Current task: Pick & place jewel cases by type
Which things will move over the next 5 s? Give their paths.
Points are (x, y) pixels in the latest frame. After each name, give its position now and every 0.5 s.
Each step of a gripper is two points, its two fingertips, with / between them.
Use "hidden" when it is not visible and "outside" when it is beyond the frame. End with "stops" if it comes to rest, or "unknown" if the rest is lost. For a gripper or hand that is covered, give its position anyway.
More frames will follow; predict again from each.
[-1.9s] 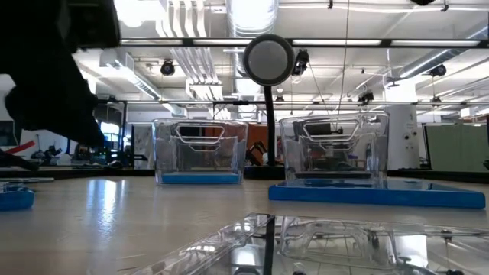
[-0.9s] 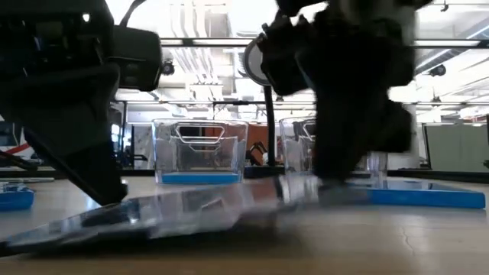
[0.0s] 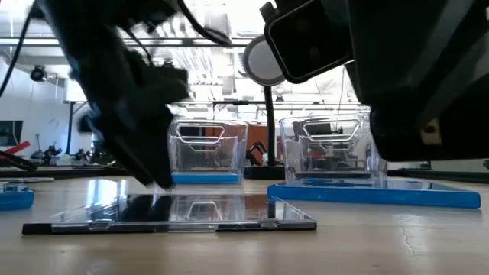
clear and black jewel case: (176, 214) (173, 215) (180, 222) (241, 210) (306, 159) (368, 147) (250, 248) (258, 248) (351, 120) (417, 85) (416, 124)
robot's left gripper: (155, 179)/(171, 178) (152, 202)/(164, 198) (151, 192)/(158, 172) (193, 131)/(205, 76) (211, 2)/outside outside (189, 147)/(216, 96) (162, 219)/(201, 168) (227, 133)/(273, 32) outside outside
robot's right gripper: (365, 105)/(371, 121) (269, 236)/(287, 250) (300, 245)/(324, 263) outside outside outside outside outside outside outside outside

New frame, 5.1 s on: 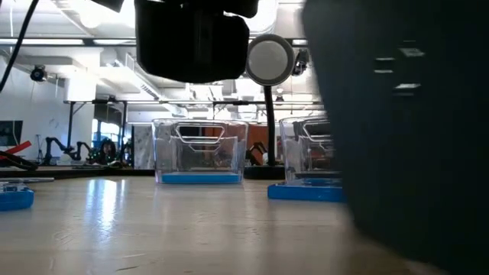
clear and black jewel case: (413, 134) (325, 151) (237, 168) (46, 229) (46, 229) (90, 222) (134, 214) (147, 212) (147, 212) (155, 212) (114, 191)
robot's left gripper: outside outside outside (175, 86)/(151, 63) (128, 126)/(69, 134) (156, 173)/(114, 189) (237, 160)/(238, 170) (179, 113)/(173, 104) (95, 186)/(96, 190) (97, 202)/(103, 189) (8, 213)/outside
robot's right gripper: outside outside outside outside outside outside (437, 270)/(419, 270) (430, 243)/(417, 246) (300, 197)/(308, 218) (222, 192)/(254, 222) (213, 157)/(241, 183)

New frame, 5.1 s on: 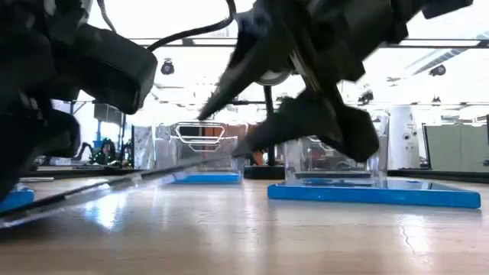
clear and black jewel case: (103, 186) (103, 153) (129, 120) (194, 87) (282, 61) (334, 89) (340, 145) (336, 173) stops
robot's left gripper: outside (6, 212)/outside (54, 205)/(41, 168) (147, 146)/(142, 111) (138, 33)/outside (168, 17)/outside outside outside outside (30, 200)/(43, 188) (115, 117)/(129, 80)
robot's right gripper: (203, 127)/(230, 157) (155, 33)/(184, 83) (163, 41)/(191, 86) (213, 102)/(215, 104) (308, 17)/(308, 17) (349, 79)/(349, 79) (348, 125)/(350, 122) (328, 59)/(339, 59) (342, 49)/(342, 71) (311, 72)/(322, 97) (317, 67)/(328, 94)

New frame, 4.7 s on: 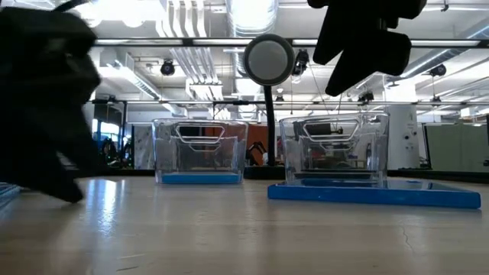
blue plastic disc case: (4, 194) (4, 194) (14, 199) (88, 202) (92, 202) (90, 208) (89, 215) (95, 219) (101, 224) (94, 181) (86, 128)
clear and black jewel case: hidden (21, 180) (26, 182) (32, 185) (32, 185) (32, 186) (32, 187) (34, 187) stops
robot's left gripper: (80, 196)/(102, 171) (20, 125)/(13, 117) outside (186, 165)/(212, 147) (206, 117)/(226, 94) (97, 171)/(107, 176) (90, 190)/(108, 178) outside outside outside outside
robot's right gripper: (317, 67)/(328, 94) (318, 70)/(329, 96) (319, 73)/(330, 98) (326, 66)/(337, 95) (318, 67)/(335, 98) (237, 91)/(278, 145) (176, 168)/(229, 214) (194, 154)/(236, 184) (194, 178)/(244, 213) (178, 170)/(228, 210) (123, 37)/(167, 100)

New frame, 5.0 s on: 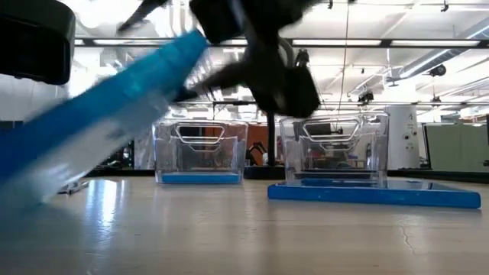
blue plastic disc case: (86, 128) (148, 118) (170, 133) (185, 152) (200, 171) stops
clear and black jewel case: (37, 188) (37, 188) (37, 188) (37, 188) (37, 188) (37, 188) (59, 190) (82, 192) (82, 192) (83, 193) (110, 204)
robot's left gripper: outside (27, 212)/(19, 178) outside outside (58, 49)/outside (27, 123)/(41, 118) (38, 183)/(59, 191) (143, 119)/(167, 111) (84, 144)/(103, 151) (62, 187)/(84, 194) (48, 200)/(72, 200)
robot's right gripper: (123, 37)/(167, 100) (145, 103)/(164, 127) (204, 54)/(204, 54) (191, 111)/(199, 120) (228, 89)/(243, 99) (255, 74)/(272, 87) (250, 101)/(271, 111) (245, 93)/(266, 109) (178, 79)/(209, 111) (180, 87)/(215, 119) (196, 119)/(240, 160)

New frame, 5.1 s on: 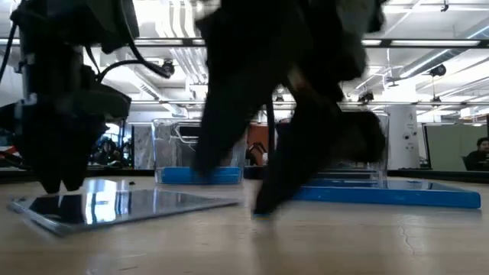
clear and black jewel case: (116, 207) (115, 208) (115, 209) (73, 202) (73, 201) (77, 201) (81, 200) (79, 199) (71, 184) (54, 144) (52, 137)
robot's left gripper: (50, 197)/(71, 195) (2, 203)/(15, 186) outside outside outside outside/(10, 200) outside/(14, 200) outside/(11, 199) outside outside outside
robot's right gripper: (201, 164)/(250, 200) (187, 207)/(243, 235) (155, 191)/(200, 223) (123, 105)/(161, 142) (141, 141)/(172, 167) (128, 157)/(171, 190) (113, 171)/(155, 207) (121, 188)/(163, 220) (104, 130)/(146, 170) (93, 62)/(127, 108) (59, 50)/(94, 105)

